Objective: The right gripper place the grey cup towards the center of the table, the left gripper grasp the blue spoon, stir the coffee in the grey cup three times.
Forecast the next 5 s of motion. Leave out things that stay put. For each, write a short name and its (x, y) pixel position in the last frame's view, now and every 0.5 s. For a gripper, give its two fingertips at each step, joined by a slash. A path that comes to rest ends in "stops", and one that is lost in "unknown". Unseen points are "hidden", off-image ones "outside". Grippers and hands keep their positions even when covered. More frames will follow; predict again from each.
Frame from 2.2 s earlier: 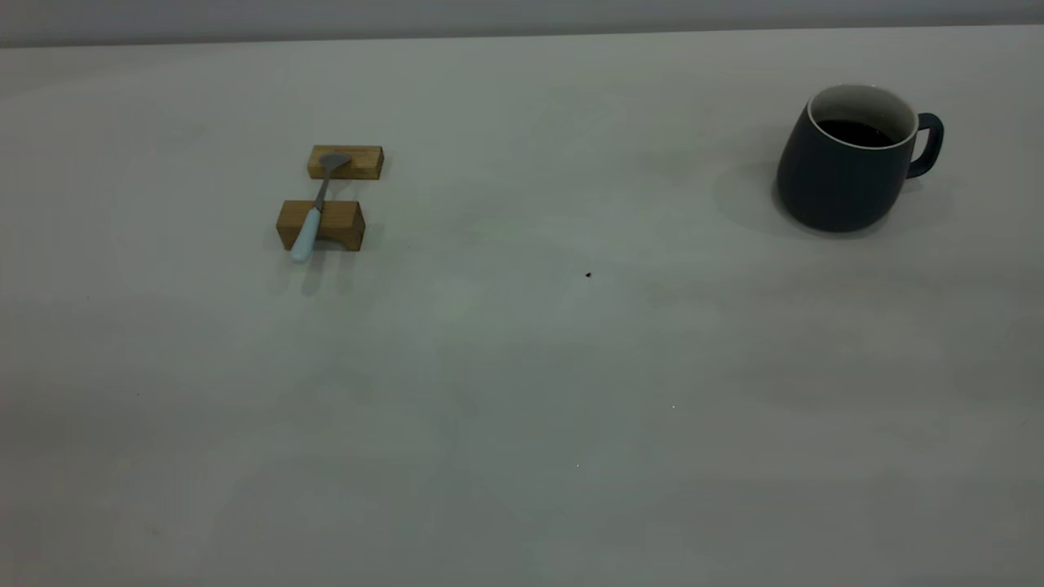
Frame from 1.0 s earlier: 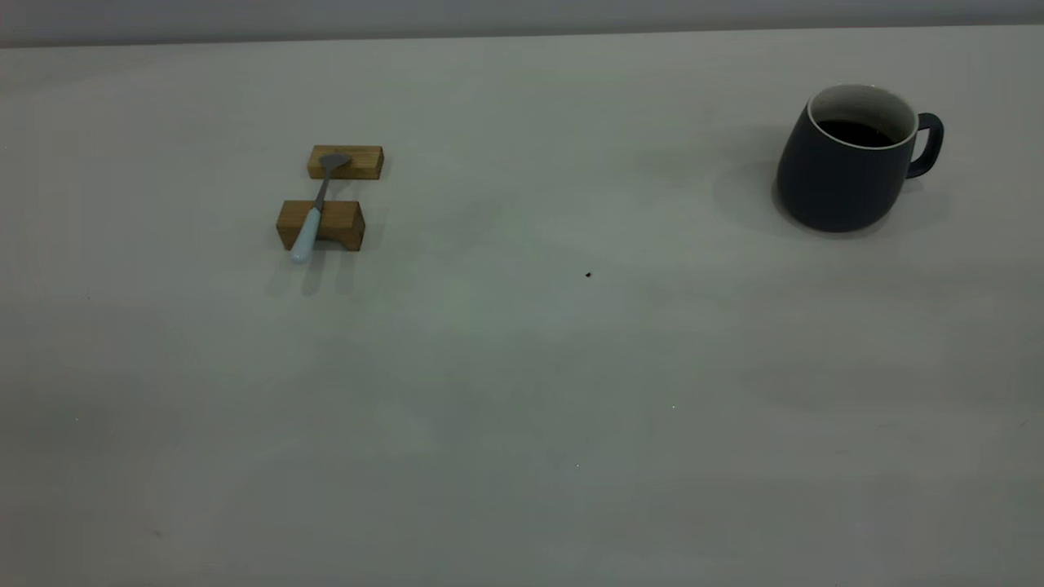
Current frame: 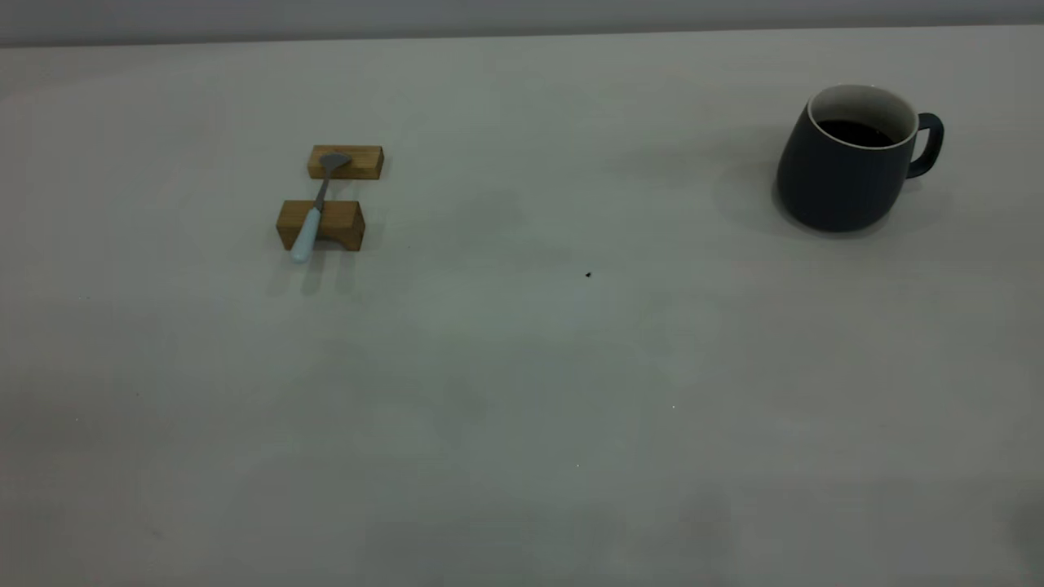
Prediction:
dark grey cup: (851, 158) (851, 158) (851, 158) (851, 158) (848, 157) (765, 161) (669, 168) (609, 180) (595, 183) stops
robot's right gripper: outside outside (1027, 70)/outside (971, 126)/(975, 64) (925, 157)/(912, 94) (834, 160)/(828, 121) (733, 183)/(727, 149) (660, 207)/(658, 171) (654, 174)/(677, 108) outside outside

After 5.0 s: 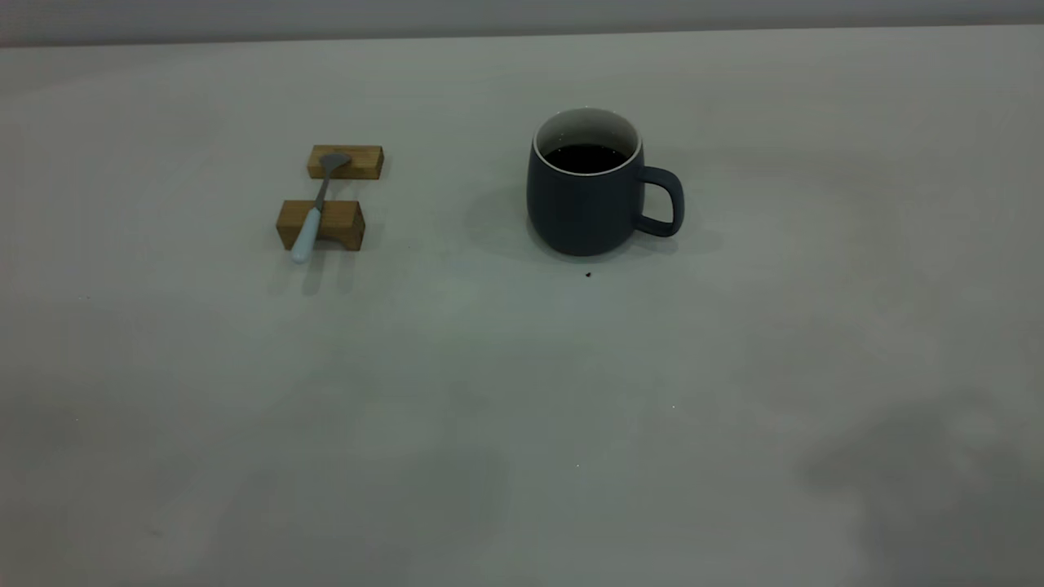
blue-handled spoon: (318, 209) (318, 209) (318, 209) (318, 209) (318, 209) (318, 209) (318, 209) (318, 209) (318, 210) (318, 212) (333, 136)
robot's left gripper: outside outside outside outside outside outside outside (62, 109)/(152, 103) (237, 204)/(308, 205) (280, 256)/(345, 257) (313, 255)/(329, 255)

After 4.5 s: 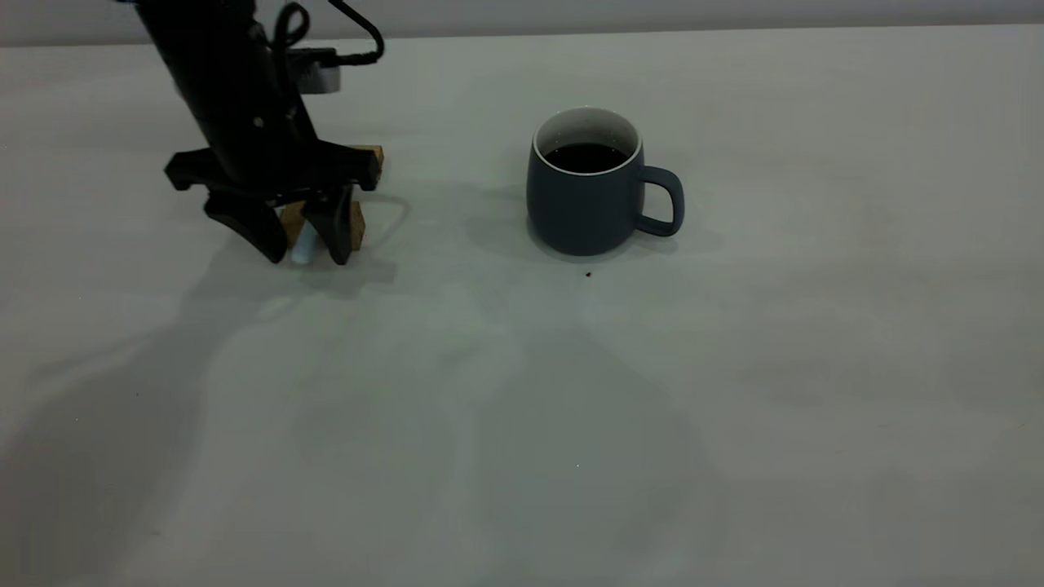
blue-handled spoon: (318, 212) (334, 133) (349, 54) (532, 33) (613, 83) (628, 98) (636, 103) (635, 93) (635, 82) (634, 98) (618, 122)
robot's left gripper: (282, 256)/(347, 258) (311, 251)/(328, 251) (376, 69)/(394, 57) outside (659, 32)/(655, 22) (660, 49)/(658, 37) (650, 89)/(647, 80) (683, 62)/(681, 51) (652, 61)/(650, 48) (667, 88)/(665, 78) (651, 85)/(648, 75)

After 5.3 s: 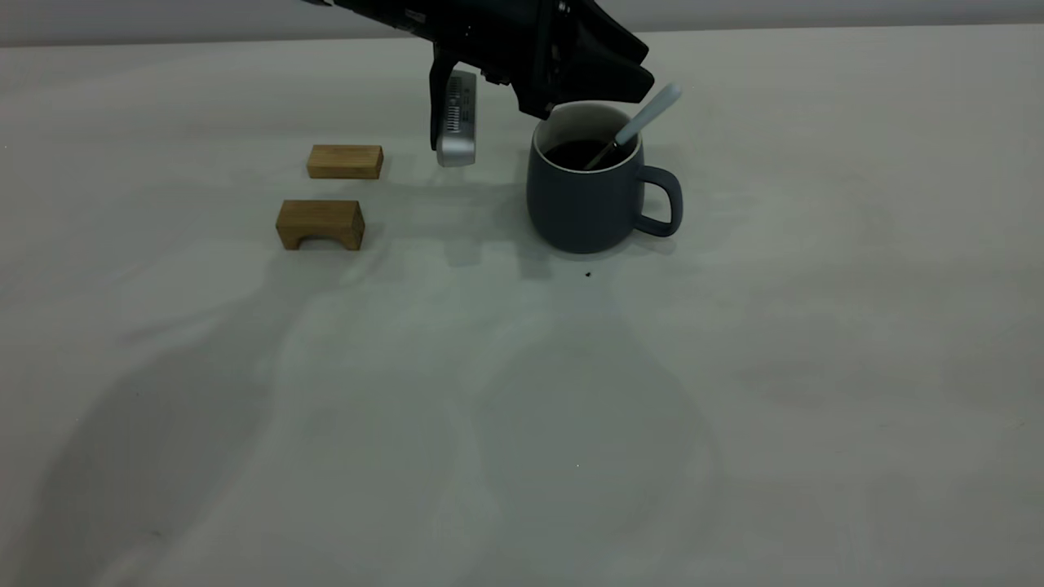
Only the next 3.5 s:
robot's left gripper: (650, 95)/(645, 63) (427, 58)/(478, 14) outside outside outside outside outside outside

